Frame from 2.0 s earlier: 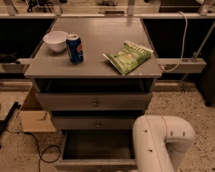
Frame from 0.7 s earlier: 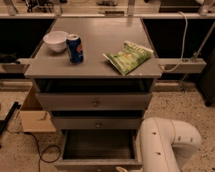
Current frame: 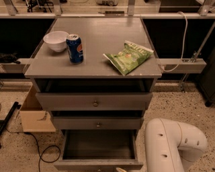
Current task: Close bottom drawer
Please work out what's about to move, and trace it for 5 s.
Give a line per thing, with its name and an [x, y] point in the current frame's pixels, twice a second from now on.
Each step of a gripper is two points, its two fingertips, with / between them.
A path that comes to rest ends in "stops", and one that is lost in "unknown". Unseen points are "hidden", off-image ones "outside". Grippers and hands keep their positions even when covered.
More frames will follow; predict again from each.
robot gripper: [117, 168]/[117, 171] [117, 168]/[117, 171] [116, 168]/[117, 171] [116, 169]/[116, 171] [115, 167]/[114, 171] [116, 165]/[113, 171] [118, 164]/[114, 171] [118, 165]/[114, 171] [119, 165]/[114, 171] outside outside

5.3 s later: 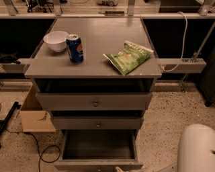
robot gripper: [116, 167]/[113, 171] [116, 167]/[113, 171] outside outside [117, 171]/[117, 171] stops

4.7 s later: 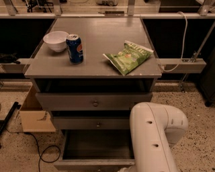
robot gripper: [116, 171]/[116, 171] [117, 171]/[117, 171] outside outside outside outside [114, 171]/[113, 171] [113, 168]/[112, 170] [112, 165]/[110, 168] [110, 164]/[109, 166] [109, 161]/[107, 163]

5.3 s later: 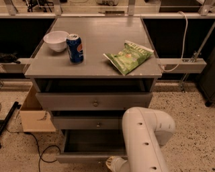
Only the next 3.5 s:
gray wooden drawer: [99, 144] [99, 142] [99, 139] [99, 135] [99, 131] [99, 131] [99, 129] [99, 129]
robot gripper: [108, 160]/[106, 162] [108, 157]/[106, 159] [108, 154]/[106, 156] [107, 147]/[106, 149] [107, 141]/[105, 142] [105, 140]/[103, 142] [104, 139]/[102, 140] [103, 138]/[101, 139]

